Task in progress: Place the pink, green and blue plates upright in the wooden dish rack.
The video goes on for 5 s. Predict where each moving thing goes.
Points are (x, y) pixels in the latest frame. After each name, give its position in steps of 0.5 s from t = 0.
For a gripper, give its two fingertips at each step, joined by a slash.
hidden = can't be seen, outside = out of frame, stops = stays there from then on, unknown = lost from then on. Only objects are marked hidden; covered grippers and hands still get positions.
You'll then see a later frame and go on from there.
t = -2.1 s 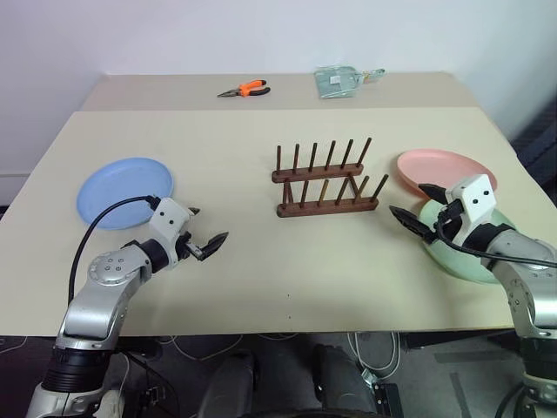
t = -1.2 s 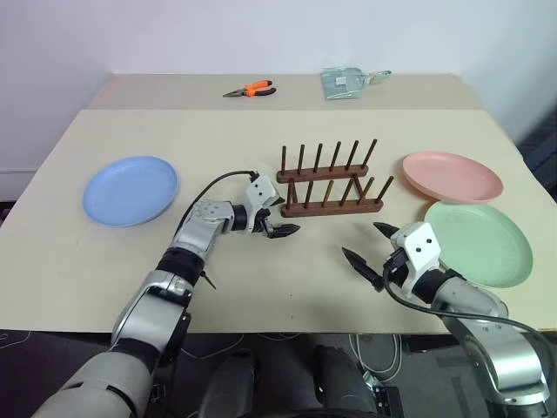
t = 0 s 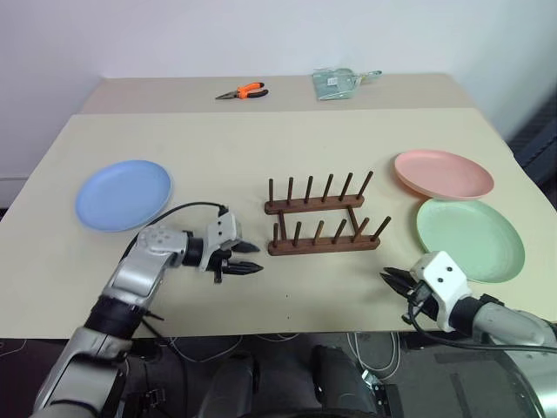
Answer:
wooden dish rack: (325, 218) (334, 206) (331, 182) stops
pink plate: (451, 177) (451, 177) (451, 177) (458, 165) (435, 135) (396, 115) (386, 151) (382, 156) stops
green plate: (476, 243) (476, 243) (476, 243) (476, 243) (476, 243) (476, 243) (476, 242) (477, 233) (494, 204) (447, 126) (342, 124)
left gripper: (260, 250)/(264, 268) (293, 238)/(299, 249) (274, 217)/(282, 226) (298, 225)/(305, 235) (296, 224)/(303, 235) (290, 221)/(297, 232) (292, 223)/(298, 233) (300, 229)/(305, 240) (300, 232)/(305, 242) (290, 228)/(296, 239) (277, 226)/(283, 236)
right gripper: (379, 273)/(383, 267) (369, 243)/(377, 236) (402, 211)/(428, 186) (449, 191)/(454, 181) (421, 164)/(429, 160) (388, 127)/(401, 125) (392, 158)/(410, 152) (420, 243)/(444, 226) (449, 210)/(462, 204) (421, 127)/(431, 126) (339, 99)/(345, 99)

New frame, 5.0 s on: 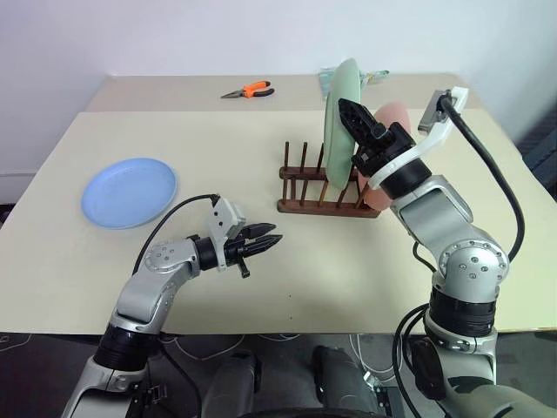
green plate: (342, 124) (342, 138) (343, 149) stops
blue plate: (130, 192) (130, 192) (130, 192) (150, 176) (202, 135) (254, 93) (261, 98) (291, 114) (308, 114) (308, 120) (307, 128)
left gripper: (277, 226)/(283, 236) (191, 226)/(208, 220) (85, 225)/(114, 200) (105, 197)/(120, 188) (150, 144)/(162, 139) (196, 91)/(204, 89) (150, 107)/(167, 112) (221, 201)/(249, 218) (236, 207)/(263, 228) (243, 211)/(268, 232) (245, 211)/(271, 233)
right gripper: (339, 99)/(345, 99) (309, 140)/(320, 122) (272, 186)/(290, 145) (257, 199)/(274, 155) (261, 177)/(268, 147) (265, 155)/(263, 139) (255, 131)/(261, 127) (285, 108)/(294, 109) (306, 92)/(315, 93) (309, 92)/(319, 92) (305, 101)/(319, 94)

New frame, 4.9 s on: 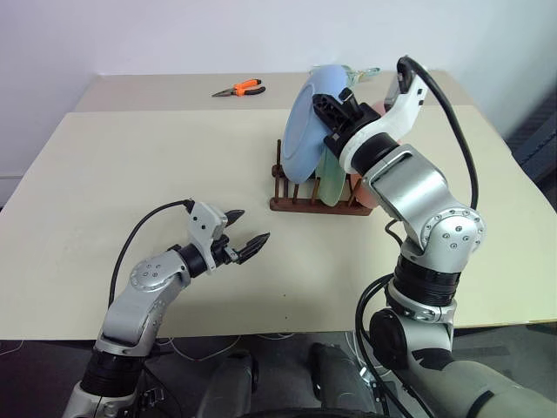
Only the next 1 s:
blue plate: (313, 124) (304, 138) (299, 152)
left gripper: (245, 211)/(270, 233) (237, 208)/(261, 229) (225, 205)/(250, 226)
right gripper: (312, 95)/(324, 93) (358, 107)/(383, 96) (426, 115)/(464, 98)

